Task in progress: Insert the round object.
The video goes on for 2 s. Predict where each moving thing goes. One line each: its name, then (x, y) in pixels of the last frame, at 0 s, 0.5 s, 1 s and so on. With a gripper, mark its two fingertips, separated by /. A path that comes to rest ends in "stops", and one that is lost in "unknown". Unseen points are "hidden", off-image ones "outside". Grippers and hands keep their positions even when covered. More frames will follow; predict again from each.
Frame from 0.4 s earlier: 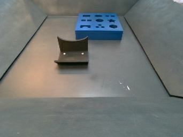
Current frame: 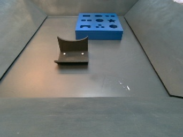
brown cylindrical peg: hidden (106, 5) (103, 8) (102, 11) (100, 14)
robot gripper: outside outside (98, 5)/(108, 6) (97, 8)/(107, 9) (96, 12)/(105, 13)

